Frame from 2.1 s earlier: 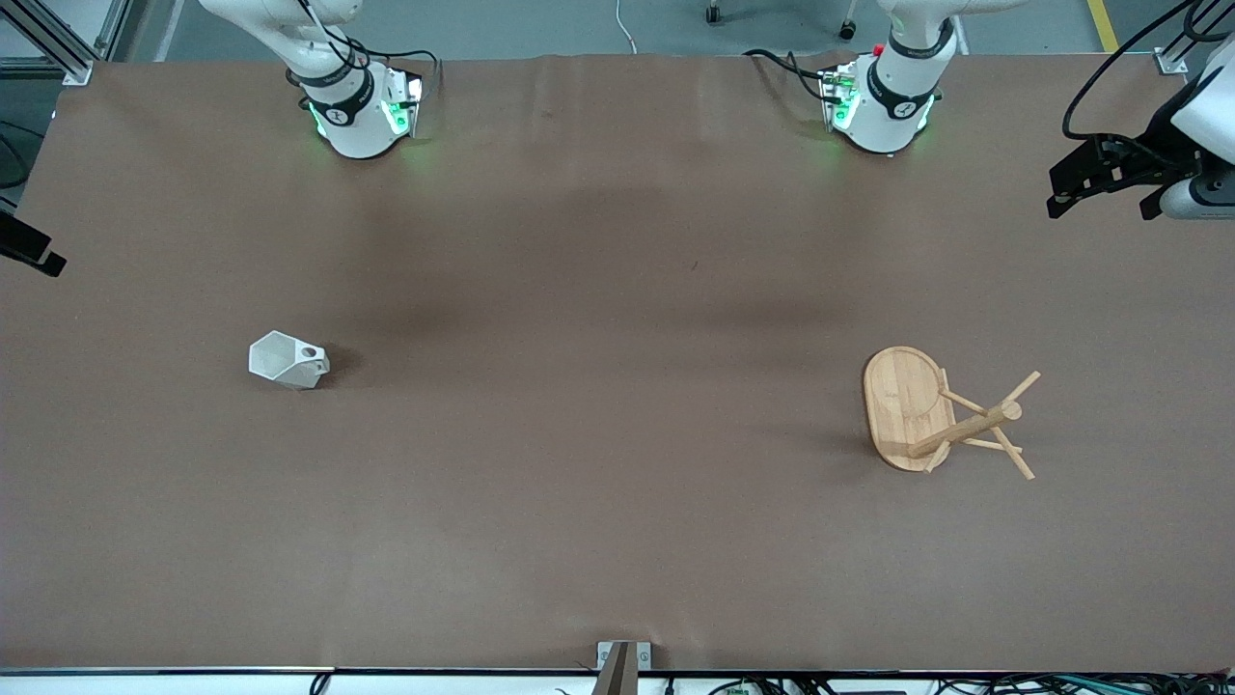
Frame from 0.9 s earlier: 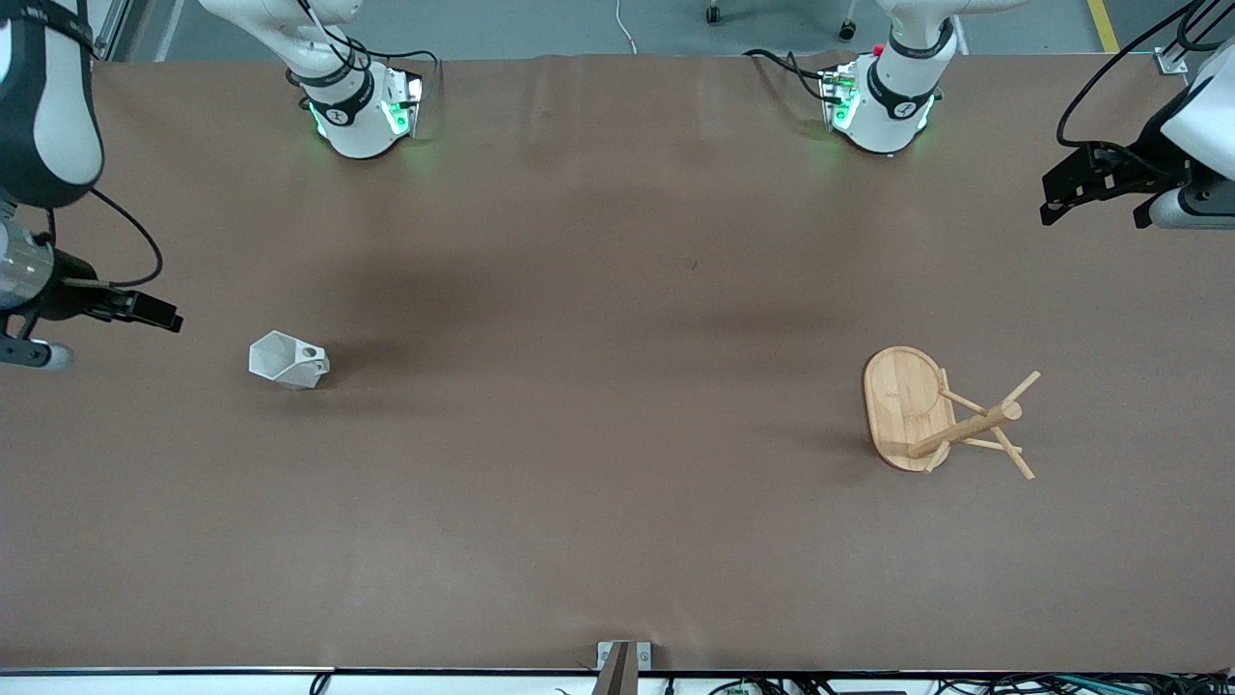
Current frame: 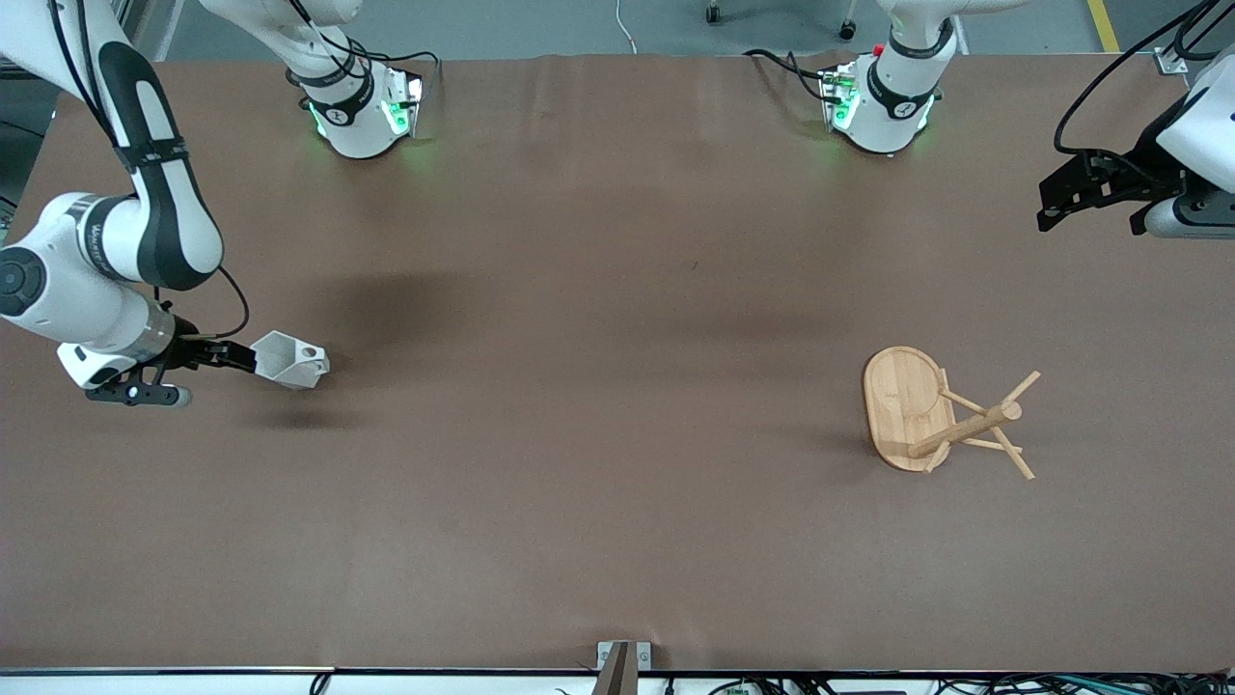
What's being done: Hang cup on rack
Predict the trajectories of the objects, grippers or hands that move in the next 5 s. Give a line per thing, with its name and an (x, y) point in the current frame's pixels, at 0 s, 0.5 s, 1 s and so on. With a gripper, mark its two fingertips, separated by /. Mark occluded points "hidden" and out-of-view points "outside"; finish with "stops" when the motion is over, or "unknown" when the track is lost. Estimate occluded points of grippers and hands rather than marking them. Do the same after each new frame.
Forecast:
white faceted cup: (288, 359) (288, 359) (288, 359) (289, 352) (364, 330) (472, 292) (562, 249) (607, 225) (625, 221) stops
robot's left gripper: (1044, 224)/(1130, 226) (1042, 230)/(1128, 233) (1042, 236)/(1127, 238) (1043, 239)/(1127, 241) (1044, 243)/(1128, 245) (1018, 239)/(1102, 247) (787, 159)/(859, 196) (621, 67)/(670, 122) (628, 103)/(657, 165) (665, 148)/(688, 217) (647, 165)/(664, 235)
robot's right gripper: (200, 365)/(252, 368) (223, 367)/(272, 366) (259, 370)/(274, 369) (269, 359)/(272, 359) (349, 338)/(351, 338) (471, 304)/(472, 303) (565, 254)/(566, 252) (619, 233)/(620, 232) stops

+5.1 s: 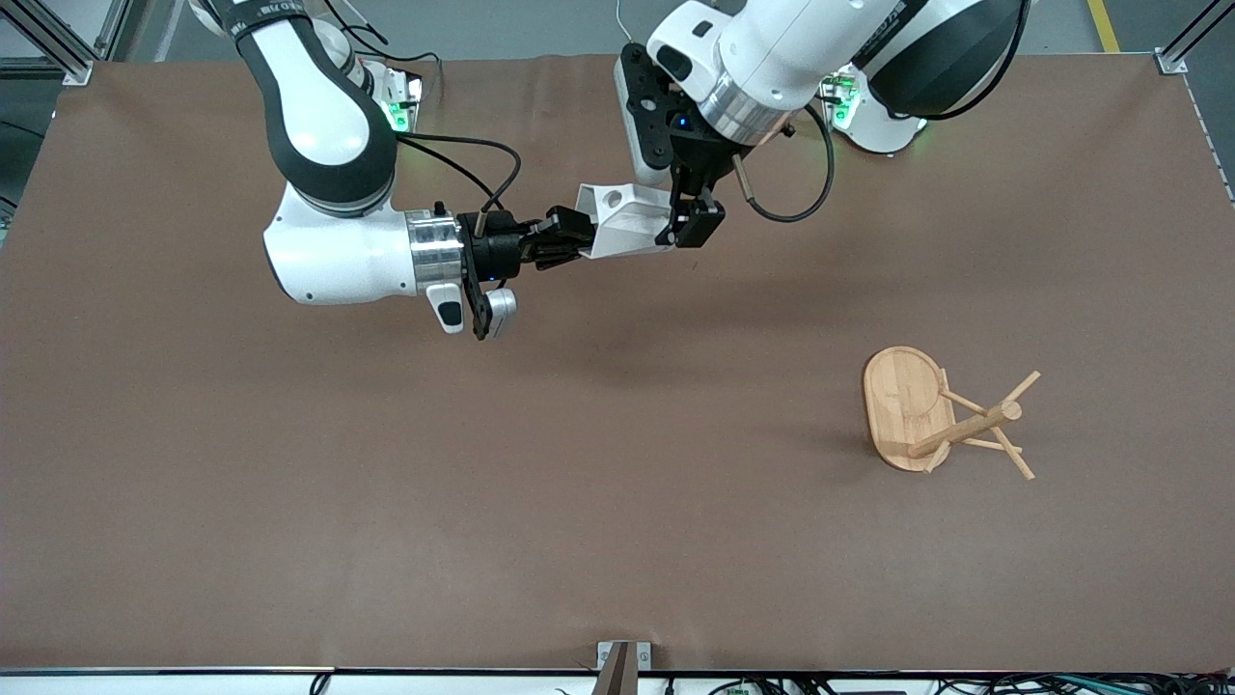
white faceted cup: (629, 222) (629, 222) (629, 222) (646, 247) (675, 292) (718, 332) (786, 362) (841, 379) (864, 374) (883, 376) (901, 385)
robot's left gripper: (646, 169)/(662, 238) (644, 189)/(656, 254) (644, 198)/(653, 250) (649, 204)/(660, 256) (675, 245)/(697, 295) (732, 303)/(776, 336) (817, 333)/(864, 353) (825, 340)/(869, 358) (847, 333)/(889, 349) (868, 341)/(910, 355) (882, 347)/(925, 362)
robot's right gripper: (625, 233)/(626, 232) (625, 232)/(626, 231) (624, 232)/(628, 228) (573, 257)/(596, 236) (373, 312)/(420, 302) (197, 334)/(258, 338) (87, 265)/(156, 276) (51, 230)/(124, 243) (26, 227)/(105, 243) (15, 238)/(95, 253) (12, 238)/(93, 252)

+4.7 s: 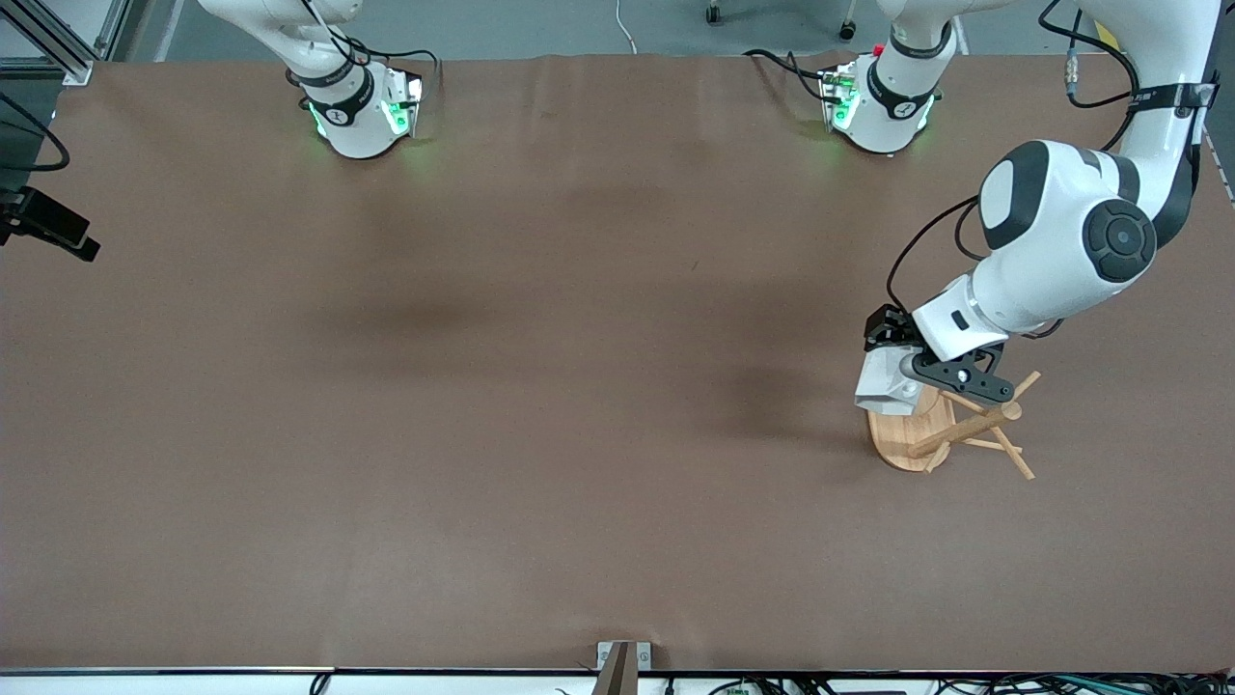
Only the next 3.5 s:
white faceted cup: (890, 378) (906, 388) (923, 397) (936, 407) (942, 415) stops
robot's left gripper: (872, 343)/(914, 357) (888, 350)/(931, 365) (905, 360)/(948, 376) (920, 370)/(963, 386) (920, 365)/(980, 381) (966, 306)/(1037, 319) (1001, 218)/(1081, 228) (1016, 198)/(1102, 205)

